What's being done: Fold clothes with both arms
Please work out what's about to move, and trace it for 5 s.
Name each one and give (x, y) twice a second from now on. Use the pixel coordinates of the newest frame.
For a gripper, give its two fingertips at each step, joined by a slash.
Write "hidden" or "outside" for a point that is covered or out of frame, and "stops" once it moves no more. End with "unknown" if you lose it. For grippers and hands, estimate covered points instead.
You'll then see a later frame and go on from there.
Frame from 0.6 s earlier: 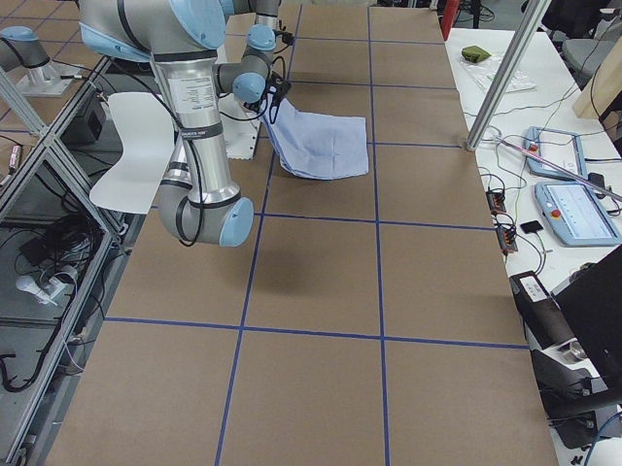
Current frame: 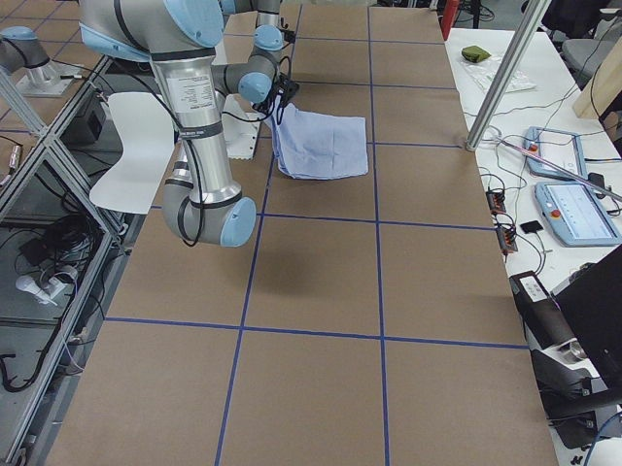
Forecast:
light blue shirt: (319, 142) (323, 143) (328, 144) (333, 145) (337, 146) stops
robot's left gripper: (264, 83)/(264, 83) (291, 88)/(291, 88) (313, 95)/(314, 95) (325, 100)/(325, 100) (337, 101)/(337, 101) (344, 112)/(344, 112) (352, 110)/(353, 110) (359, 96)/(367, 99) (364, 83)/(369, 88) (381, 54)/(383, 61) (389, 17)/(386, 26)
robot's right gripper: (266, 113)/(265, 114) (291, 117)/(291, 117) (319, 131)/(319, 132) (335, 134)/(335, 134) (355, 135)/(354, 135) (364, 143)/(364, 144) (369, 141)/(364, 147) (373, 131)/(363, 147) (370, 130)/(363, 148) (386, 160)/(385, 180) (384, 208)/(389, 232)

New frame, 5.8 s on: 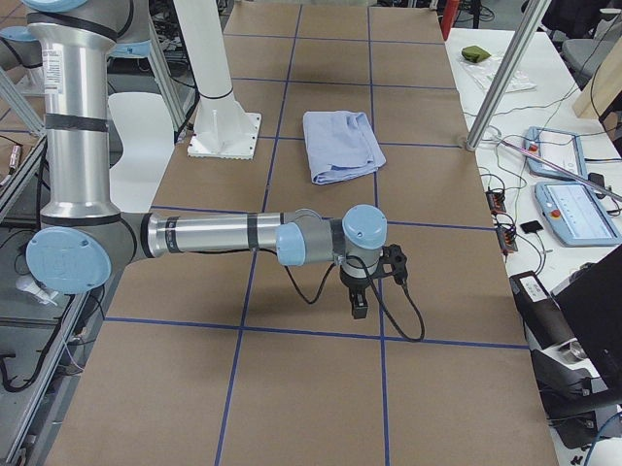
robot's left gripper: outside outside outside outside outside outside outside outside outside outside/(347, 0) outside/(346, 0)
robot's right gripper: (348, 283)/(353, 316) (336, 306)/(337, 340) (337, 307)/(338, 341) (341, 290)/(340, 324) (341, 283)/(338, 316) (338, 291)/(334, 324) (339, 291)/(336, 325) (340, 291)/(337, 324) (342, 290)/(339, 323) (344, 288)/(341, 321) (345, 287)/(343, 320)

